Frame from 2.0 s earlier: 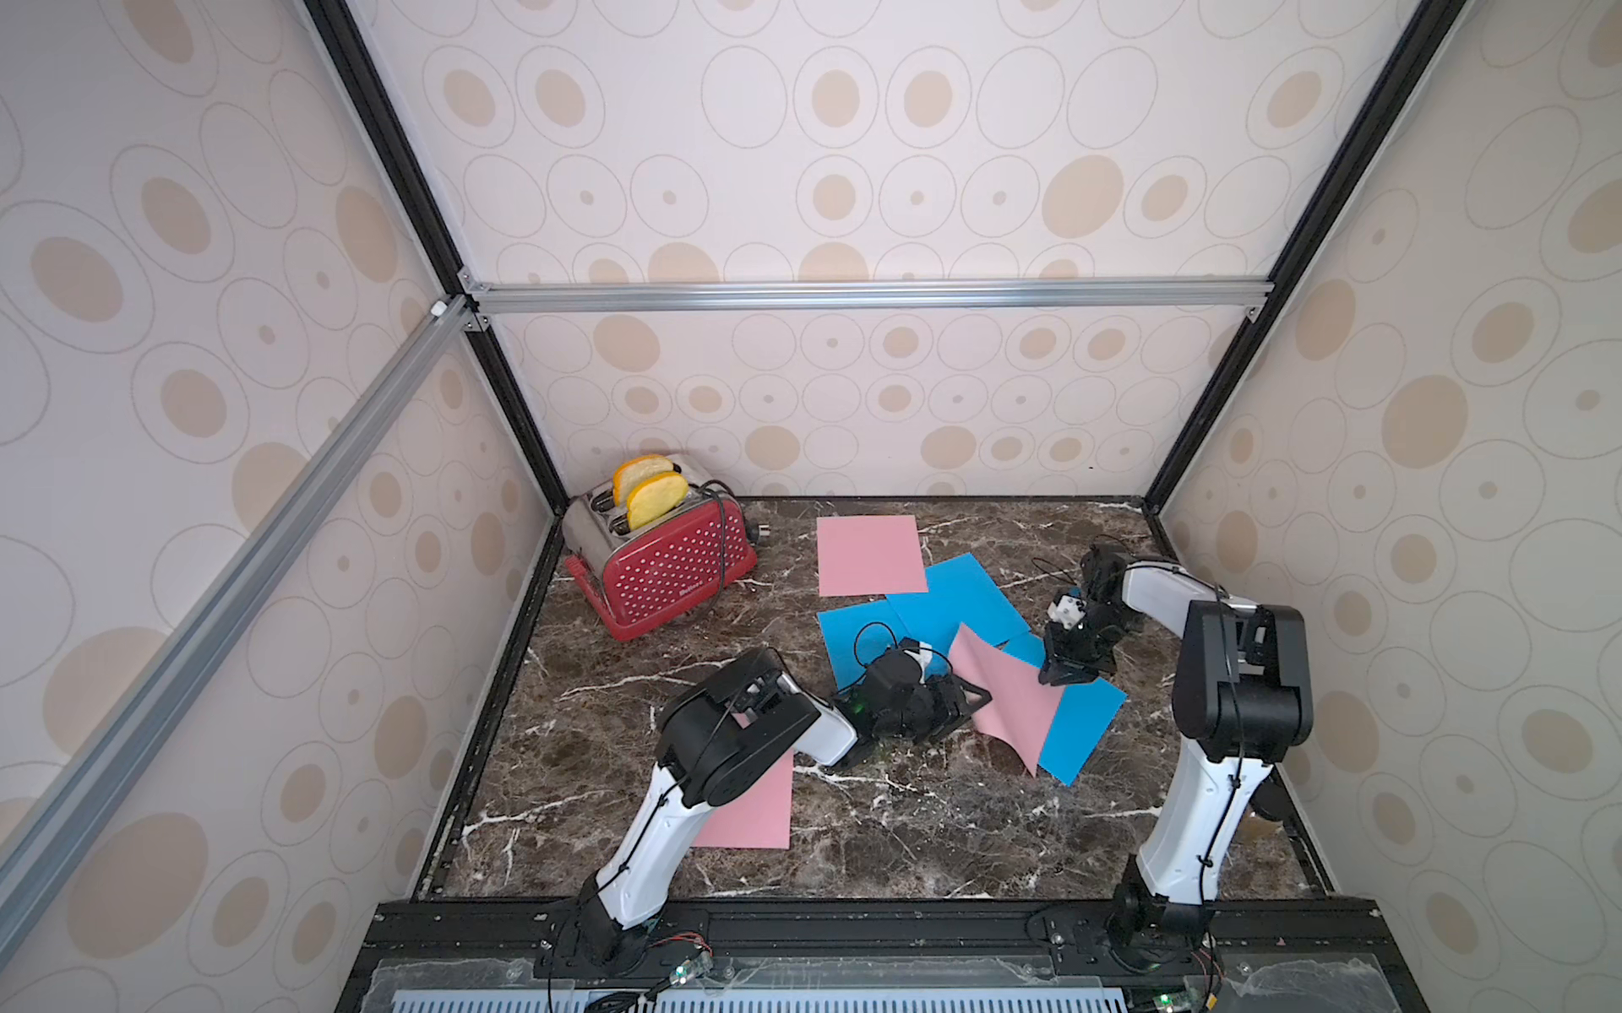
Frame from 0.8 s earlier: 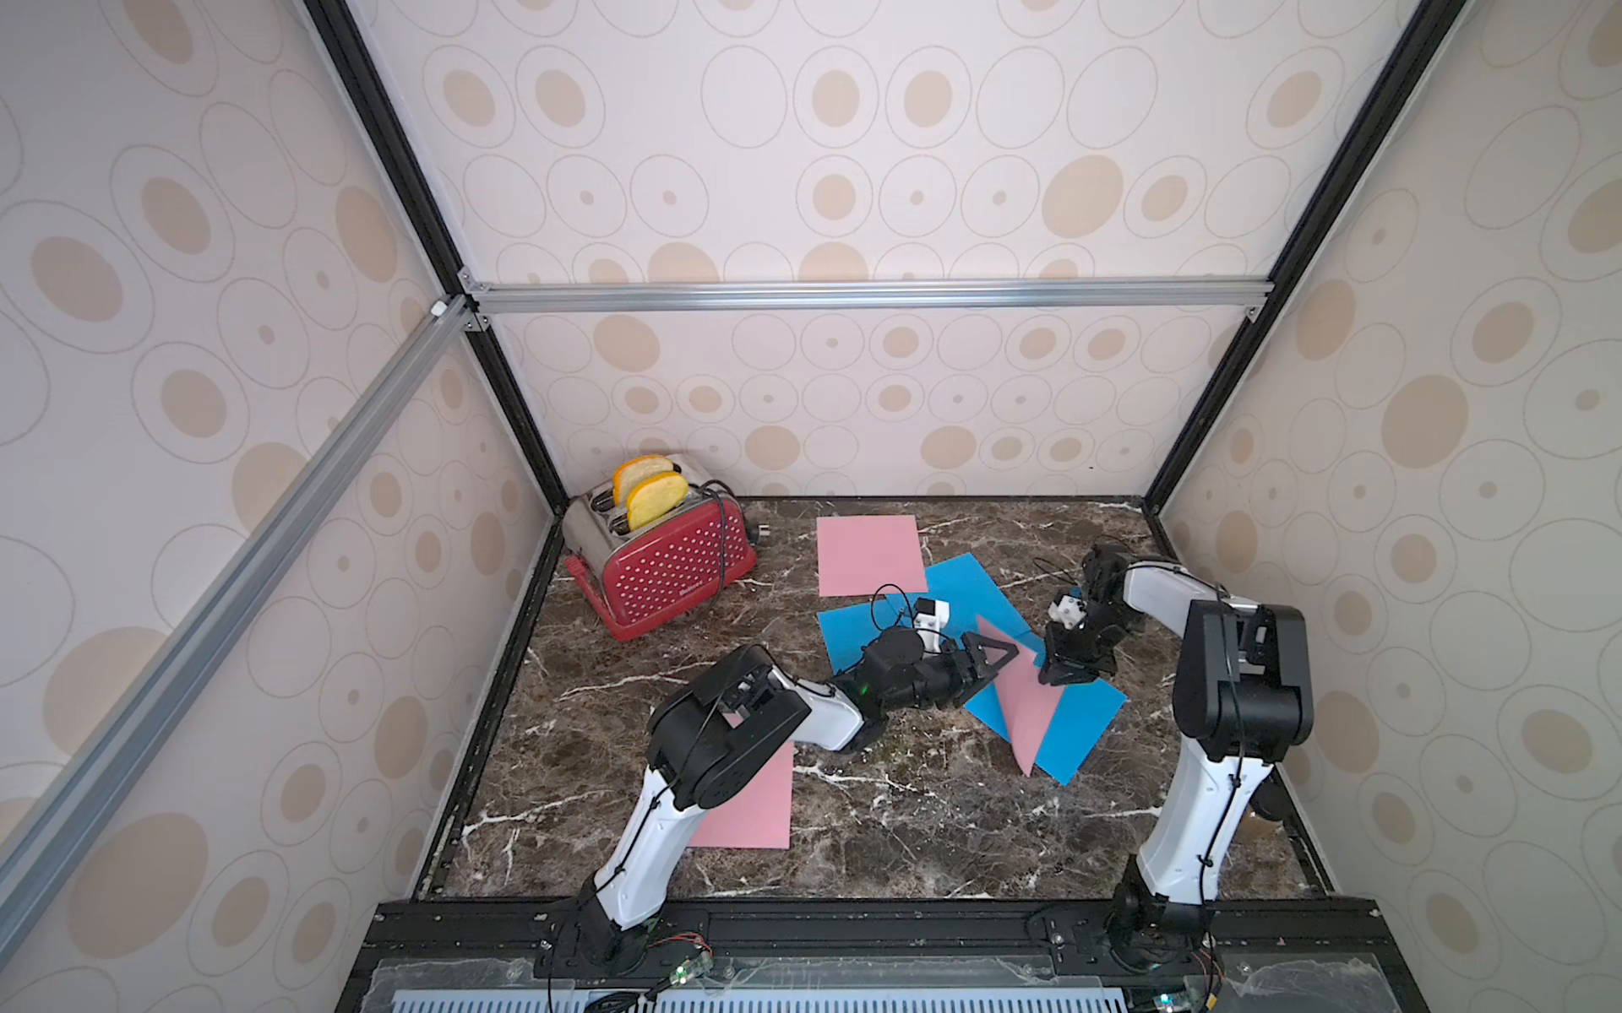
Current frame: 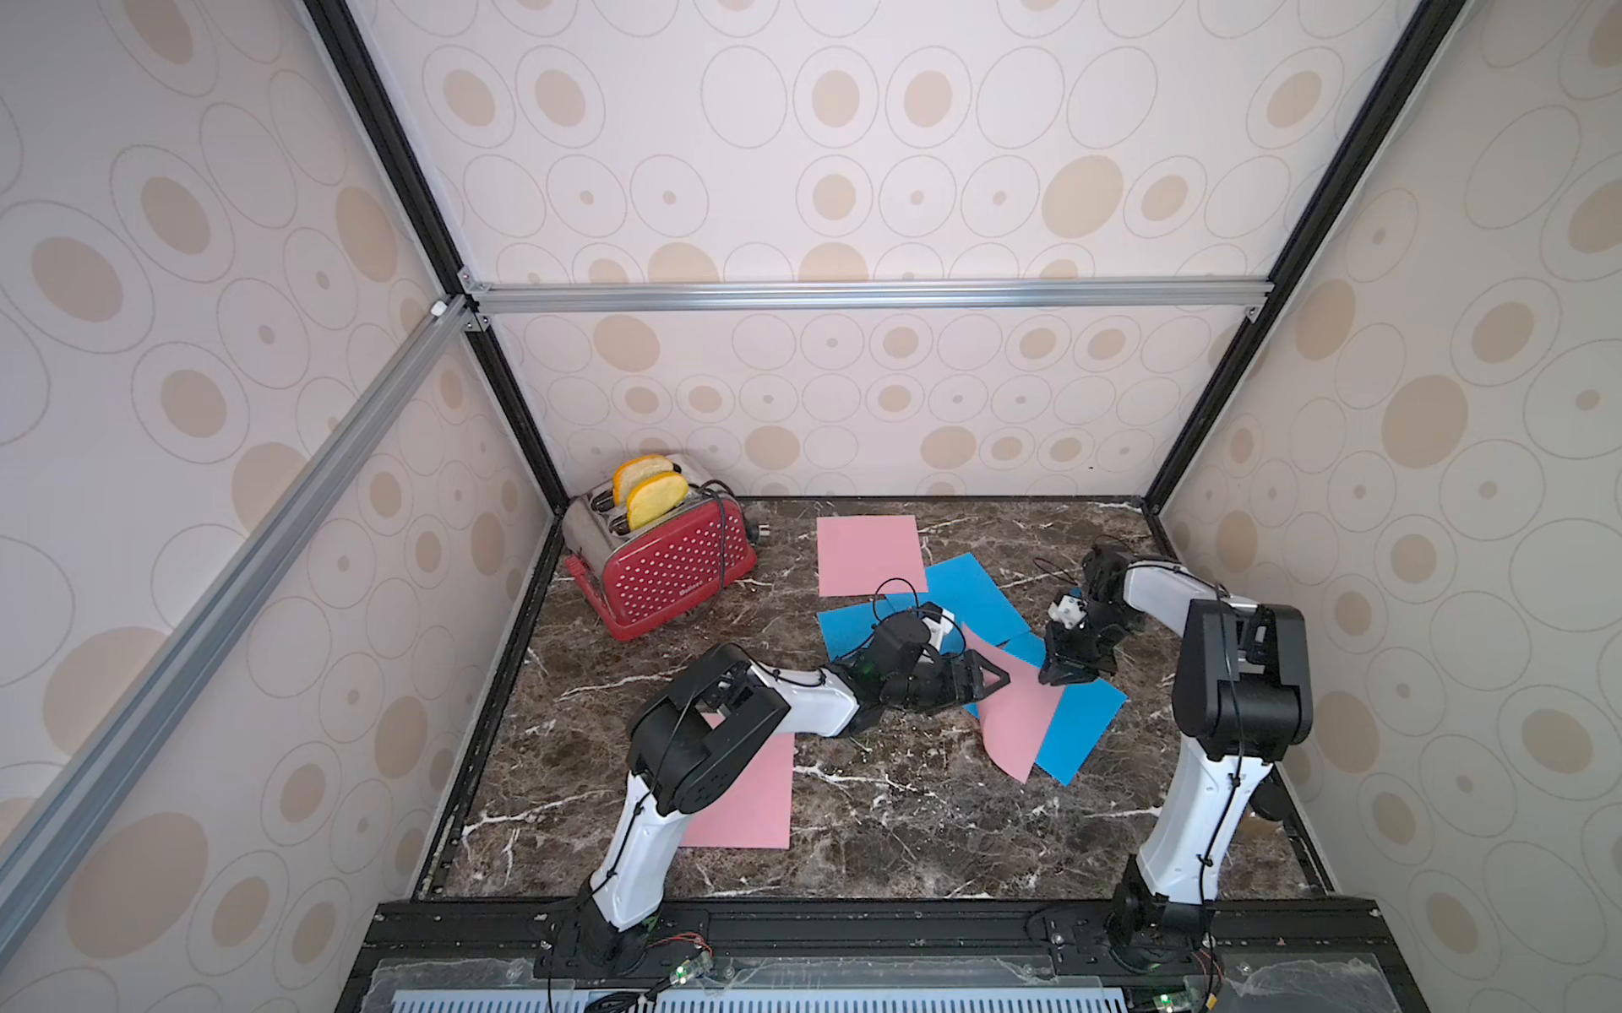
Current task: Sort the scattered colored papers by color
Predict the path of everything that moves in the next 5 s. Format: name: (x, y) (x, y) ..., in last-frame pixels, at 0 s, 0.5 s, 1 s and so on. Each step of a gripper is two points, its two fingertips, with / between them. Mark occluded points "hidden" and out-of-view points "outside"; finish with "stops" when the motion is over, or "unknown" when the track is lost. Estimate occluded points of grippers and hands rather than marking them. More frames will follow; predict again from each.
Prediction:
pink paper sheet: (1011, 702) (1011, 699) (1011, 702) (1008, 700) (987, 674) (894, 674) (793, 707) (748, 749) (734, 769) stops
robot's left gripper: (973, 690)/(1006, 678) (972, 694)/(993, 688) (973, 682)/(987, 681) (965, 688)/(966, 688) (957, 658)/(957, 658) (873, 662)/(874, 662) (775, 714)/(776, 714) (729, 753)/(730, 752) (723, 766)/(724, 766) (717, 782)/(718, 781) (711, 775)/(711, 775)
robot's right gripper: (1040, 680)/(1052, 683) (1040, 679)/(1051, 683) (1041, 679)/(1052, 683) (1041, 679)/(1052, 683) (1032, 652)/(1059, 660) (1025, 626)/(1055, 639) (953, 646)/(979, 657) (872, 670)/(898, 678) (818, 670)/(842, 678) (798, 683)/(821, 691) (789, 694)/(811, 702)

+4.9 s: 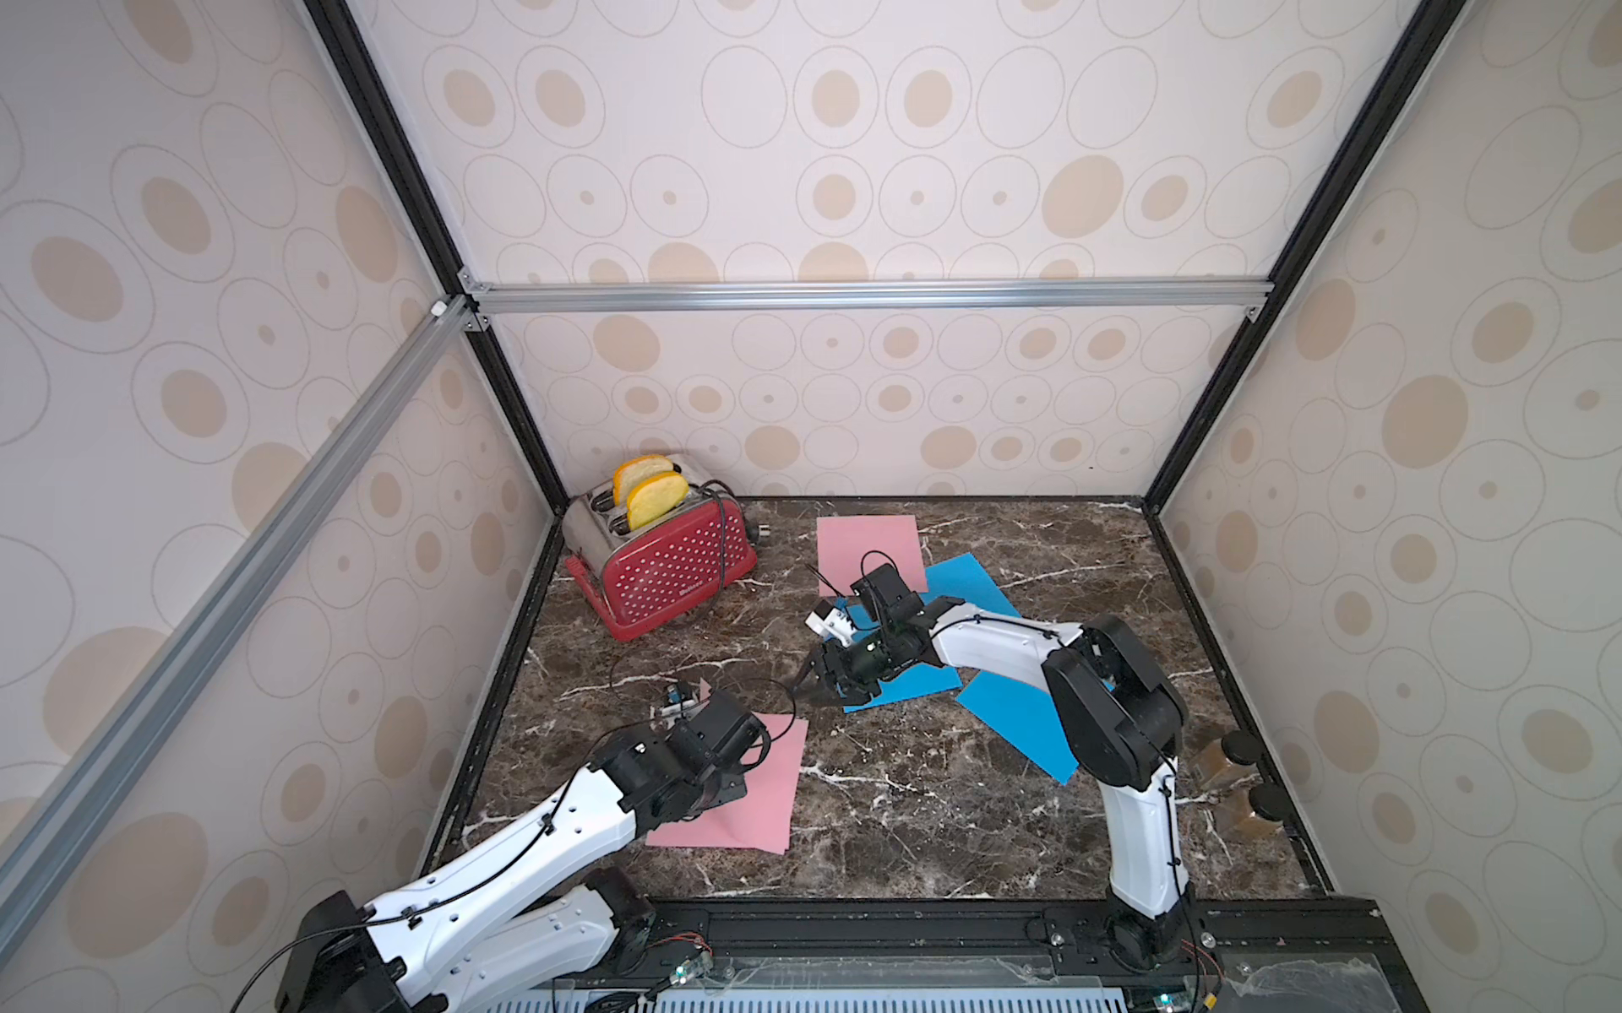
robot's left gripper: (712, 777)/(713, 777) (708, 771)/(709, 771) (703, 778)/(703, 777) (699, 785)/(699, 785) (700, 787)/(701, 786) (700, 787)/(701, 787) (697, 791)/(698, 790) (683, 789)/(697, 781) (662, 777)/(689, 764) (736, 675)/(762, 670) (771, 631)/(786, 628)
robot's right gripper: (789, 694)/(811, 702) (790, 695)/(812, 704) (784, 704)/(807, 712) (774, 711)/(796, 719) (772, 726)/(786, 730) (782, 734)/(788, 736) (785, 737)/(791, 739) (785, 738)/(792, 739) (784, 737)/(792, 738) (811, 648)/(825, 651) (917, 554)/(932, 559)

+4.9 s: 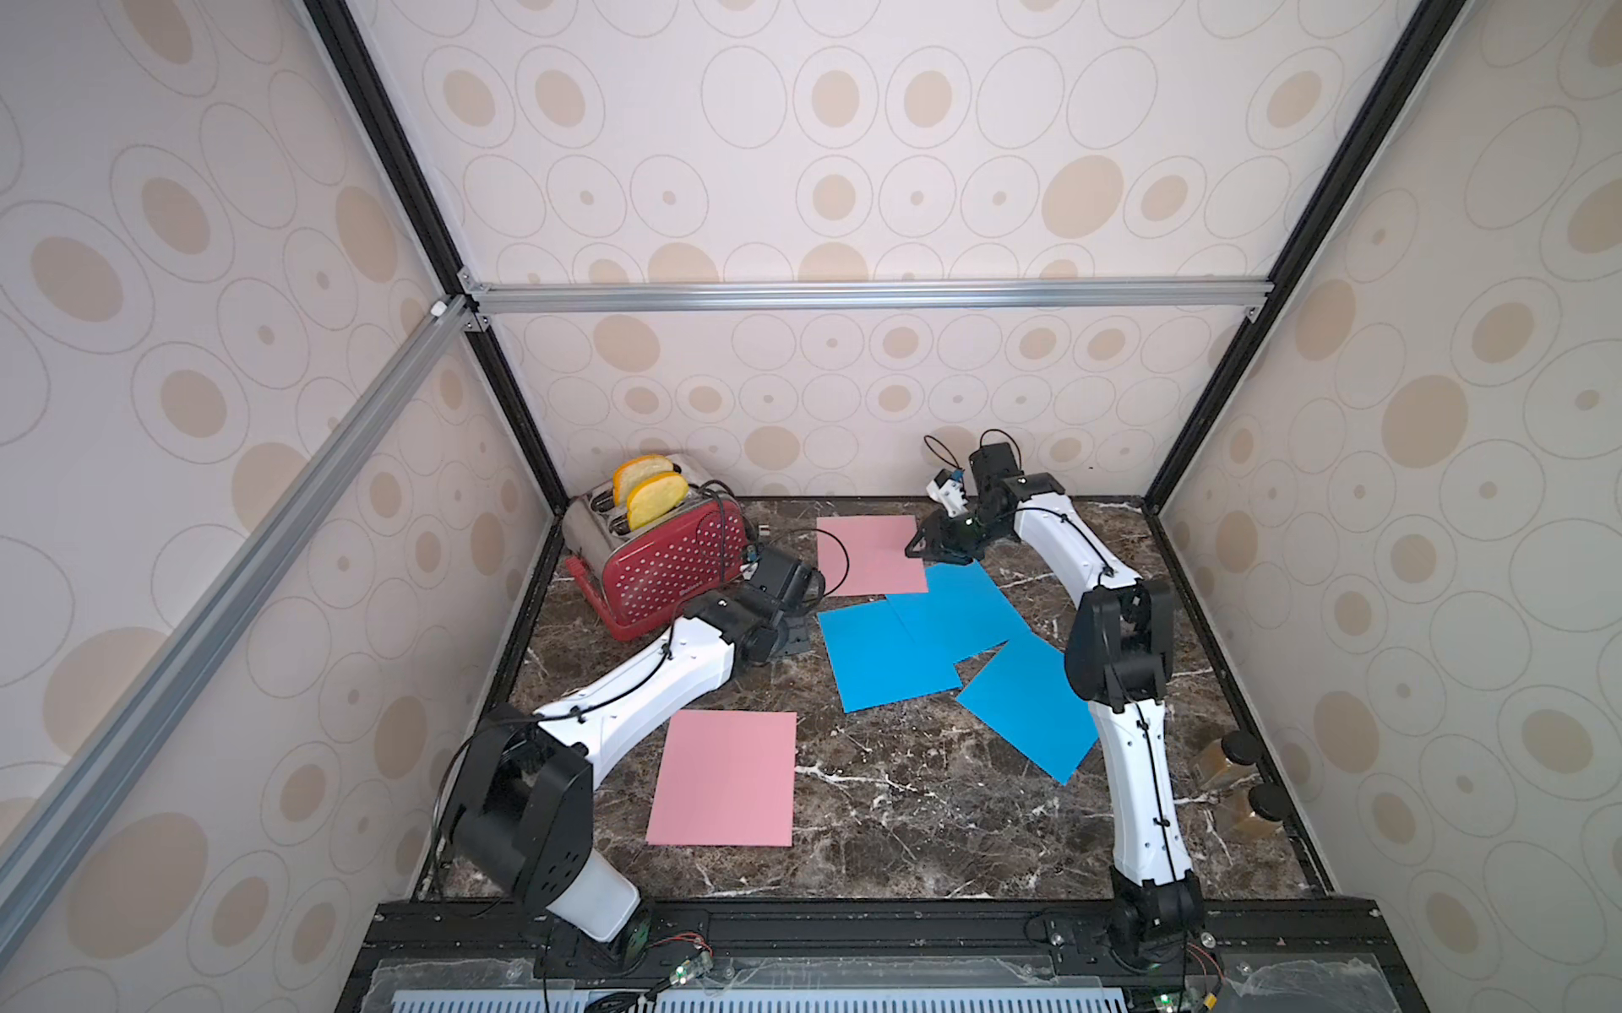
pink paper sheet: (869, 555) (869, 555) (869, 555) (883, 580) (897, 605) stops
blue paper sheet: (890, 651) (890, 651) (890, 651) (886, 671) (882, 691) stops
blue paper sheet: (961, 613) (961, 613) (961, 613) (977, 641) (993, 669) stops
robot's left gripper: (767, 631)/(788, 627) (780, 621)/(795, 619) (786, 623)/(801, 621) (797, 614)/(814, 611) (816, 617)/(835, 613) (819, 621)/(838, 618) (831, 621)/(849, 618) (847, 620)/(863, 614) (842, 609)/(860, 605) (825, 628)/(843, 624) (835, 636)/(853, 631)
robot's right gripper: (905, 552)/(922, 557) (907, 549)/(920, 557) (904, 558)/(914, 568) (925, 615)/(939, 624) (922, 558)/(936, 565) (941, 567)/(953, 574) (939, 568)/(951, 576) (936, 568)/(949, 576) (936, 570)/(948, 578) (930, 565)/(952, 579) (923, 556)/(954, 578)

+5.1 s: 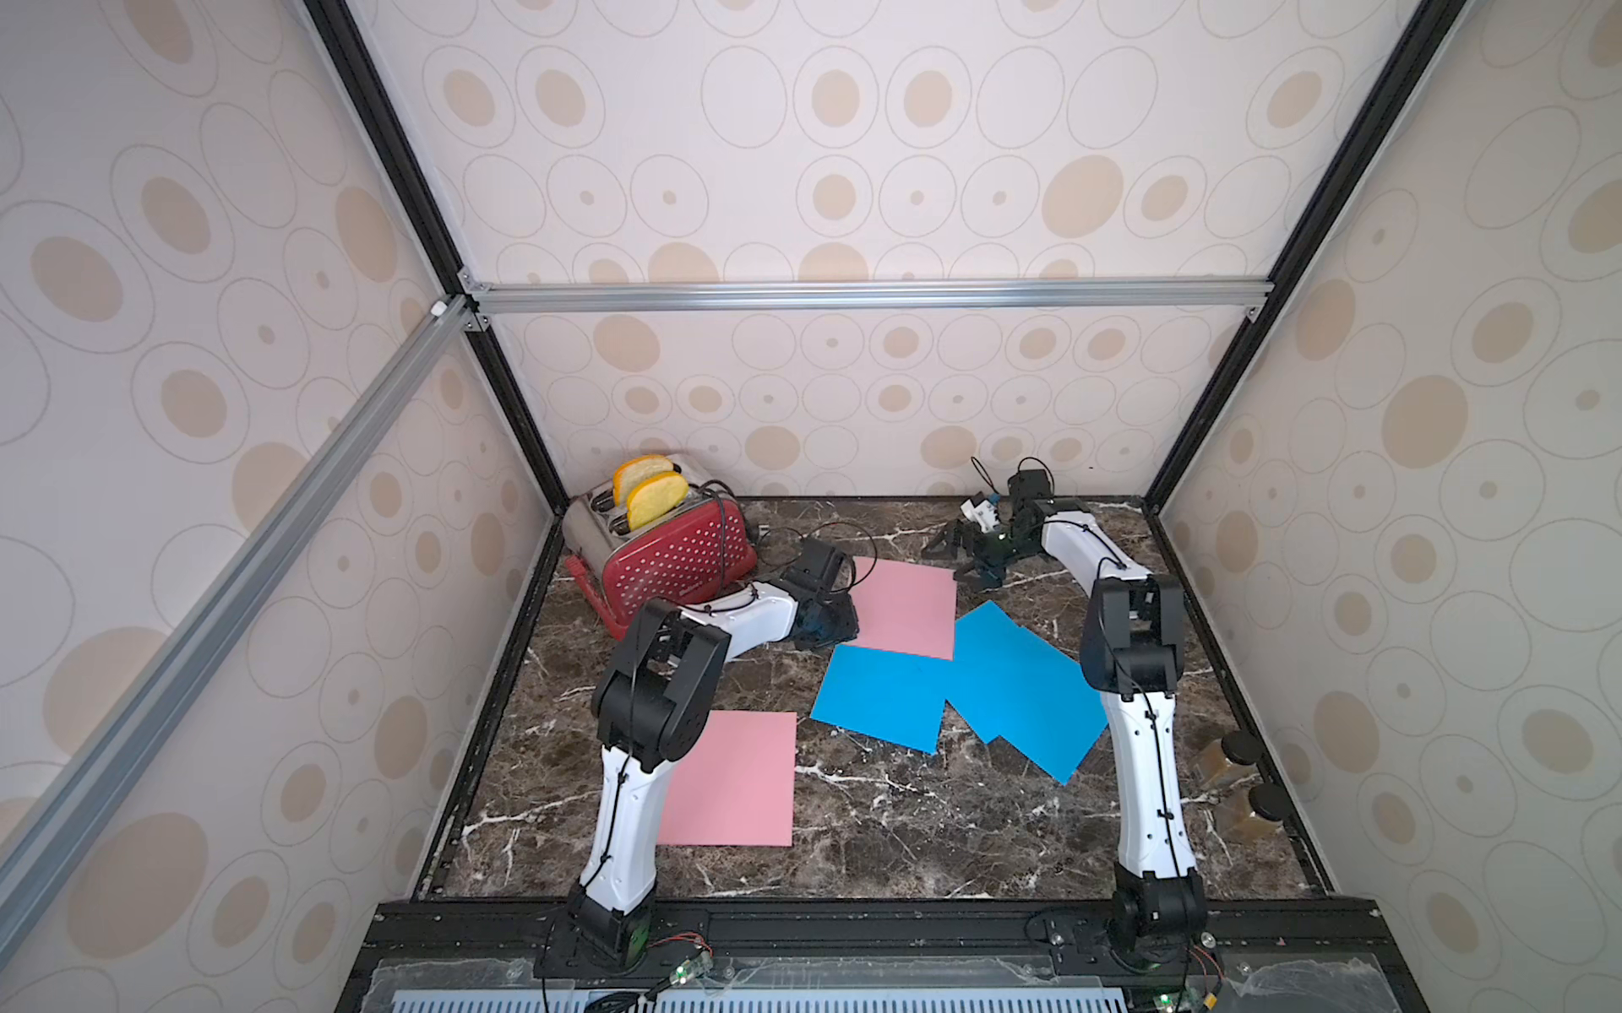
robot's left gripper: (839, 636)/(856, 630) (856, 627)/(872, 620) (870, 602)/(887, 591) (861, 585)/(879, 573) (853, 577)/(874, 569) (824, 579)/(849, 574) (818, 610)/(844, 603) (832, 623)/(857, 612) (861, 599)/(879, 581) (858, 562)/(868, 545) (859, 576)/(867, 565)

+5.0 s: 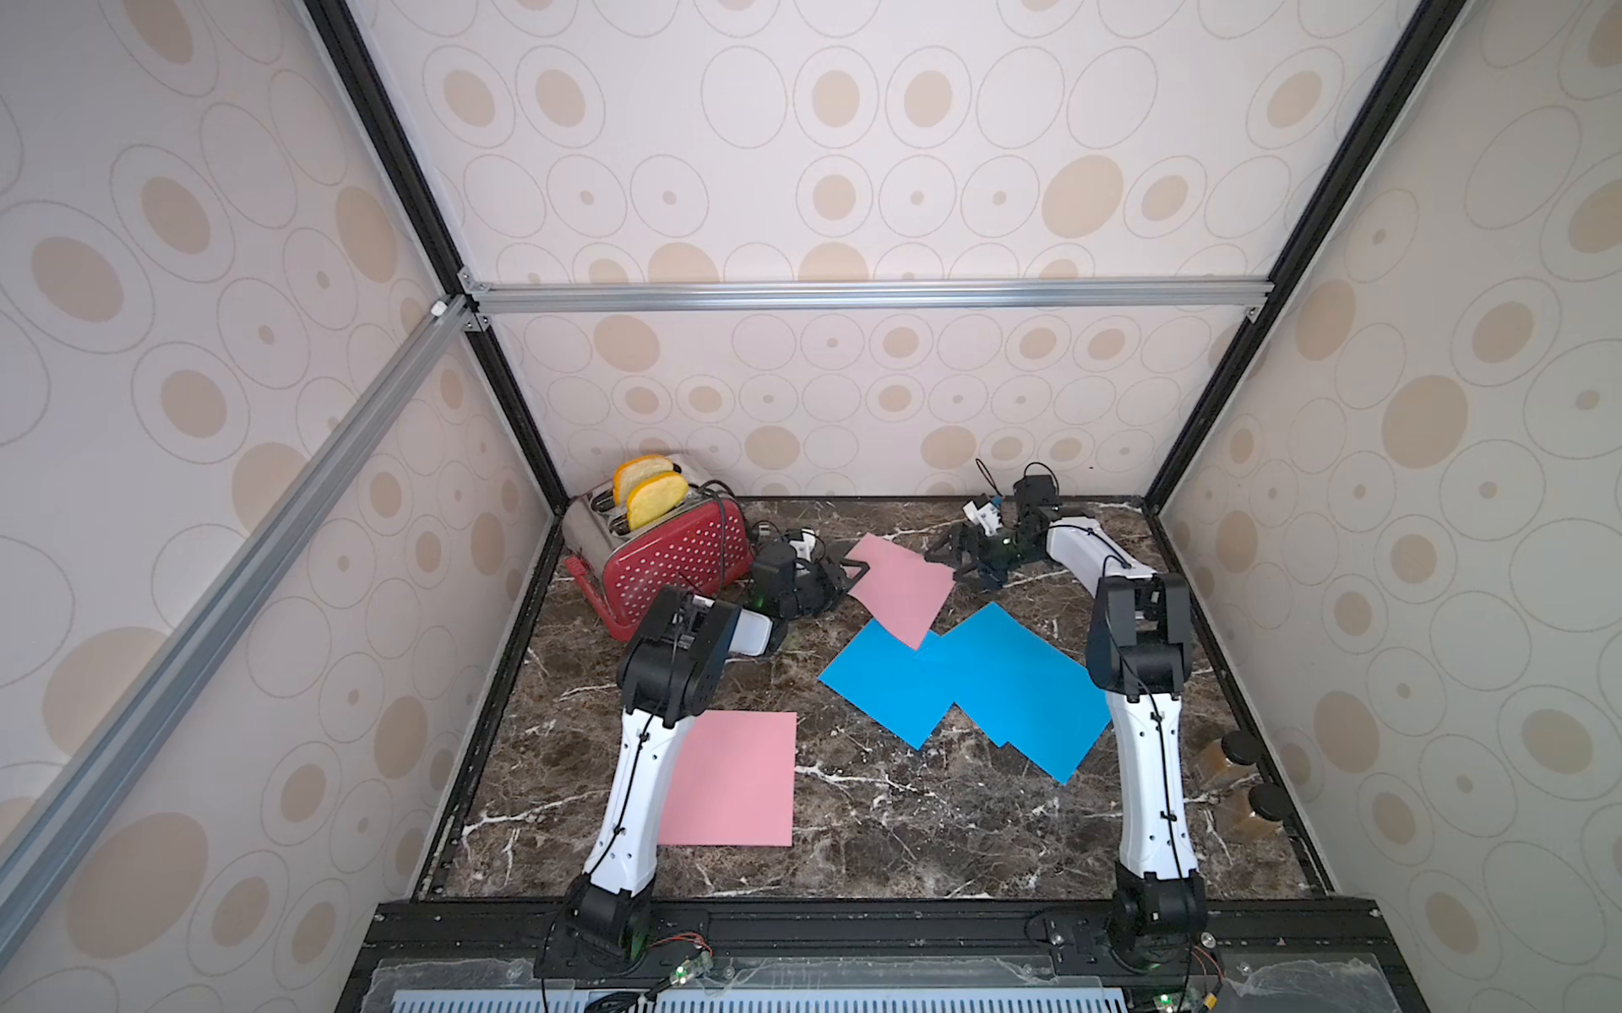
pink paper sheet: (900, 588) (898, 590) (895, 582) (850, 590) (794, 686) (738, 739) (725, 765) stops
robot's left gripper: (859, 576)/(867, 565) (858, 580)/(865, 574) (855, 583)/(856, 583) (833, 551)/(833, 551) (762, 685)/(763, 685) (710, 741)/(711, 741) (689, 765)/(689, 764) (690, 779)/(691, 779) stops
robot's right gripper: (925, 558)/(953, 579) (925, 559)/(953, 580) (925, 562)/(955, 582) (947, 542)/(983, 560) (924, 608)/(959, 628) (848, 654)/(883, 666) (803, 668)/(837, 680) (766, 668)/(798, 681) (750, 694)/(783, 706) (750, 710)/(784, 722) (754, 718)/(788, 730)

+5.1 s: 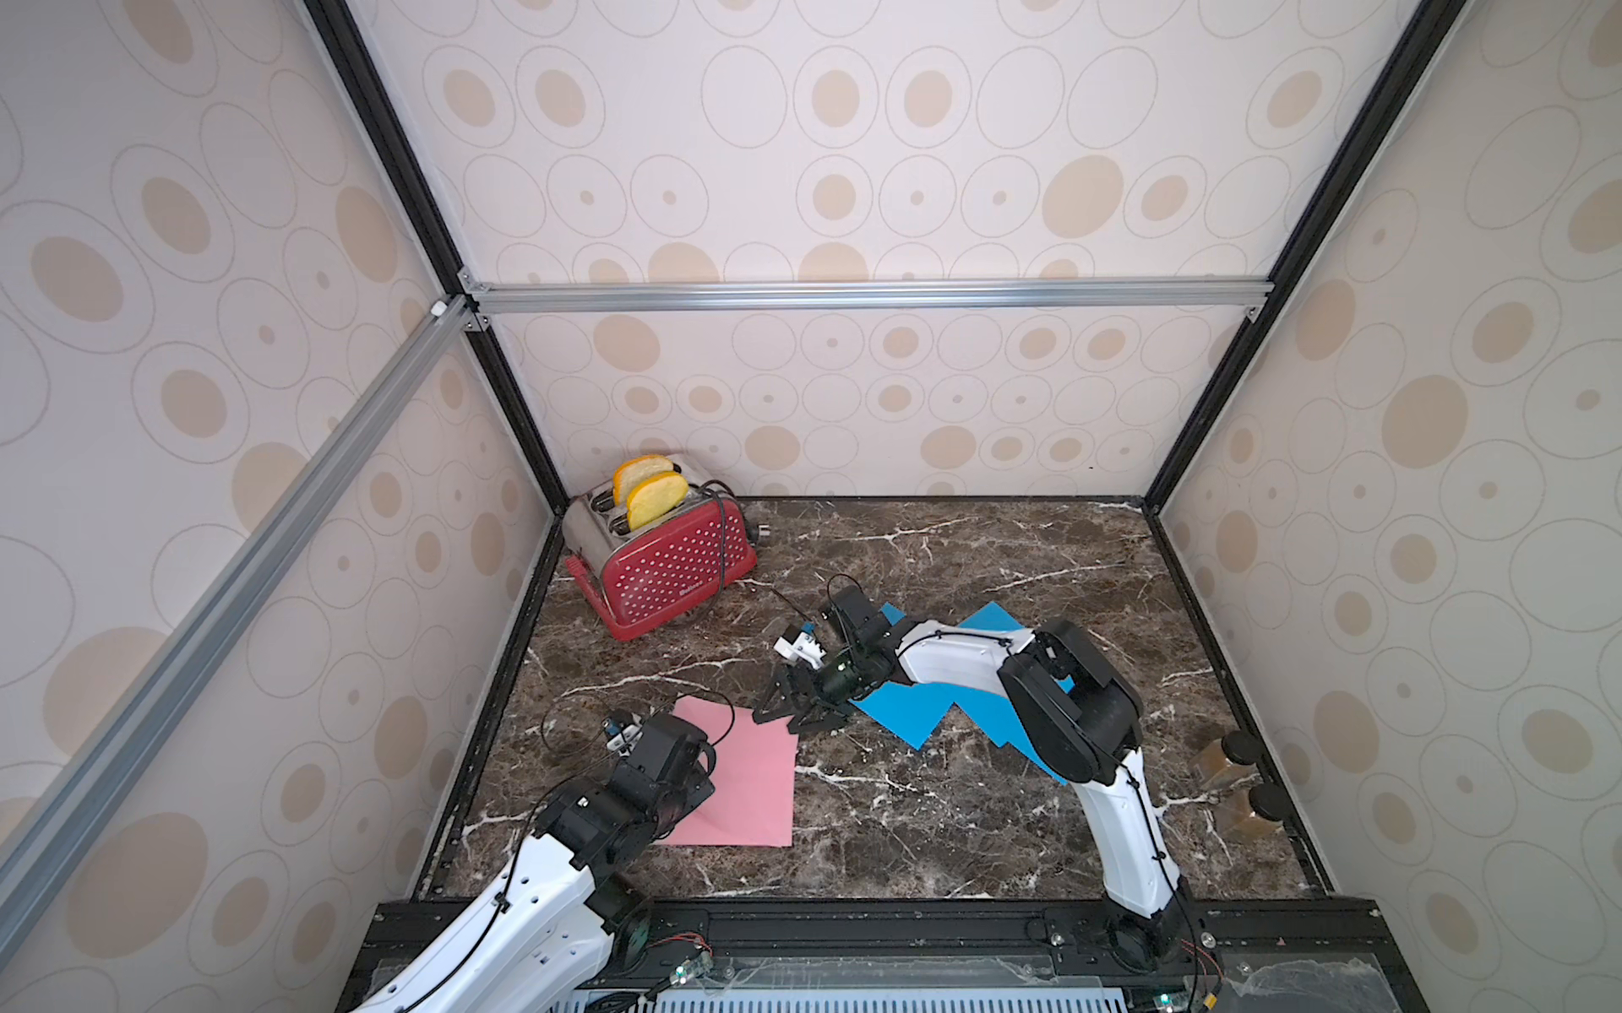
robot's left gripper: (687, 782)/(688, 781) (693, 782)/(694, 781) (705, 784)/(706, 783) (670, 790)/(698, 769) (638, 728)/(675, 705) (747, 671)/(779, 662) (783, 670)/(813, 664) (793, 671)/(824, 666) (818, 667)/(846, 659) (857, 664)/(880, 651) (880, 654)/(896, 637)
robot's right gripper: (754, 718)/(789, 730) (755, 720)/(789, 732) (755, 720)/(789, 732) (755, 720)/(790, 732) (757, 710)/(793, 721) (881, 637)/(929, 637) (908, 657)/(954, 659) (904, 645)/(947, 650) stops

